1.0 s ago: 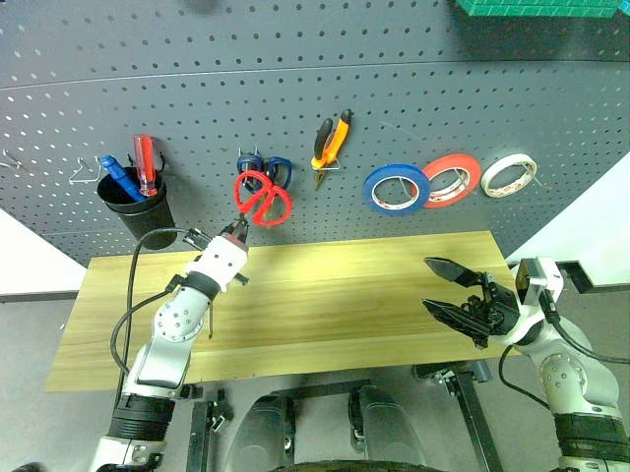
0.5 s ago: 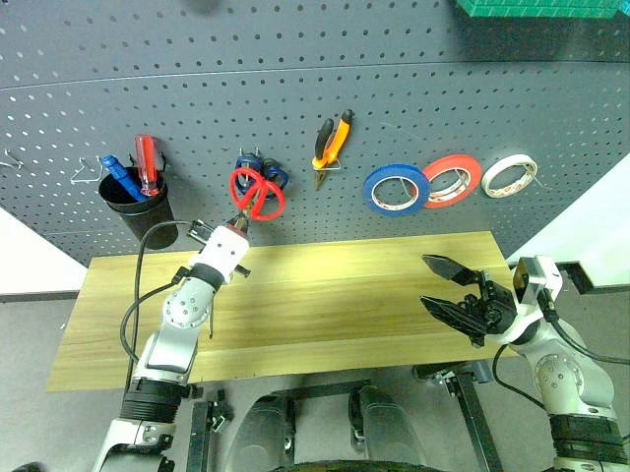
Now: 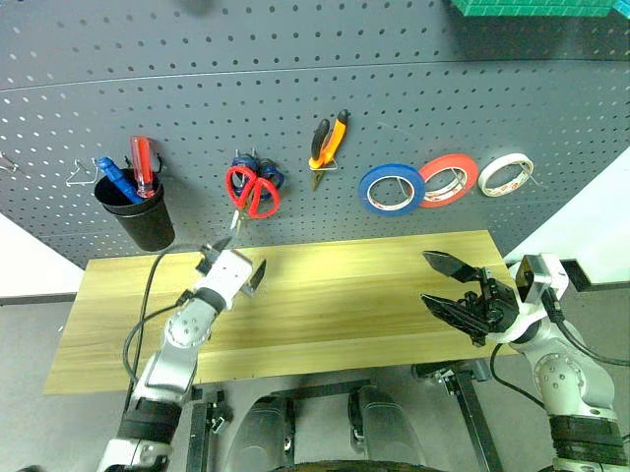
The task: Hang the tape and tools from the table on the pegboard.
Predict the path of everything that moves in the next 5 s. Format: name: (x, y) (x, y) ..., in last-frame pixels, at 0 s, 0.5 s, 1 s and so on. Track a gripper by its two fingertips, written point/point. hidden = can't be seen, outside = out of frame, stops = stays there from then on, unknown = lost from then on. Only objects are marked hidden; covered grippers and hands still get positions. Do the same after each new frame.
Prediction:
red-handled scissors: (249, 197) (261, 193) (262, 187) (260, 184) (259, 181) (251, 181) (255, 183) (261, 183) (262, 194) (266, 206) (268, 208)
black and orange screwdriver: (209, 288) (211, 288) (208, 284) (207, 281) (206, 279) (207, 287) (215, 313) (231, 296) (219, 245) (189, 189) (156, 117)
left gripper: (232, 236)/(266, 259) (177, 293)/(220, 302) (177, 270)/(214, 272) (184, 269)/(215, 272) (190, 269)/(214, 272) (201, 279)/(213, 280) (212, 307)/(221, 308) (229, 286)/(238, 289) (216, 239)/(226, 244) (181, 187)/(195, 192) (145, 118)/(165, 124)
right gripper: (420, 295)/(422, 252) (408, 313)/(407, 265) (408, 334)/(405, 284) (413, 338)/(410, 287) (415, 337)/(414, 288) (418, 332)/(415, 284) (415, 325)/(411, 277) (413, 314)/(410, 270) (414, 298)/(413, 258) (416, 282)/(417, 245) (418, 275)/(419, 239)

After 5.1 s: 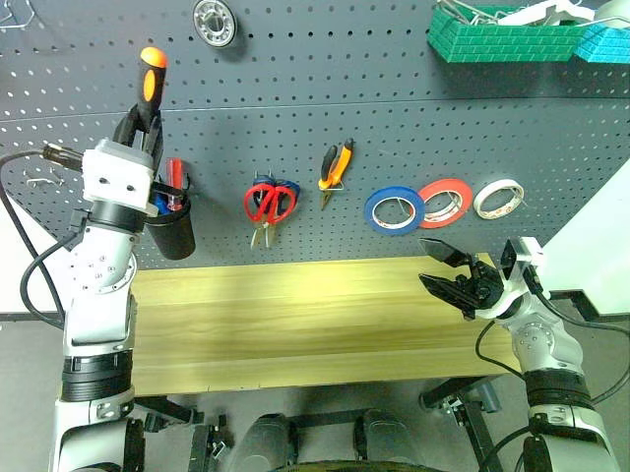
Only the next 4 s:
red-handled scissors: (269, 208) (273, 209) (270, 210) (272, 210) (268, 211) (258, 214) (251, 216) (244, 217) (240, 217)
black and orange screwdriver: (149, 101) (152, 132) hidden hidden (149, 206) (138, 212) (131, 214) (122, 218) (114, 221)
left gripper: (138, 103)/(159, 110) (146, 139)/(161, 142) (145, 130)/(178, 138) (150, 120)/(204, 135) (220, 144)/(272, 171) (259, 222)/(298, 244) (226, 271)/(262, 283) (193, 300)/(232, 303) (179, 328)/(222, 328)
right gripper: (418, 274)/(419, 238) (423, 275)/(423, 240) (427, 273)/(428, 239) (428, 273)/(429, 238) (421, 268)/(424, 235) (400, 256)/(418, 238) (404, 281)/(438, 277) (418, 320)/(461, 319) (425, 329)/(470, 326)

